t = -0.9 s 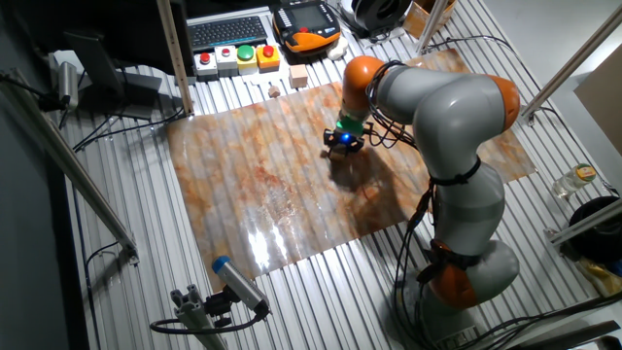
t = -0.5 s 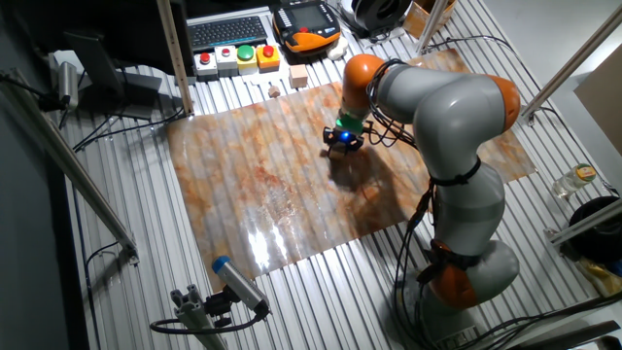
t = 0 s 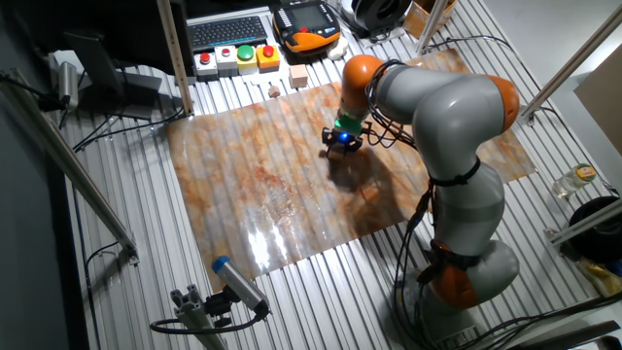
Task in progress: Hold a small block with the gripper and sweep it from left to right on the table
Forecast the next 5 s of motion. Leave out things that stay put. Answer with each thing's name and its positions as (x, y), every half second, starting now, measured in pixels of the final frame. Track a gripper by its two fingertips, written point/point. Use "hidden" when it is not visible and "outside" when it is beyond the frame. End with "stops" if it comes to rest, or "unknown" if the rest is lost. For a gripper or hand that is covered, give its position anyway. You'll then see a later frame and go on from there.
small wooden block: (336, 154) (334, 155) (332, 156) (330, 157) (328, 158) (325, 159) (323, 161) (321, 162) stops
gripper: (329, 149)/(341, 153) (327, 150)/(339, 154) (325, 152)/(337, 156) (323, 153)/(335, 157) (321, 154)/(333, 159) (318, 155)/(330, 160) (316, 157)/(328, 162) (315, 158)/(327, 163) stops

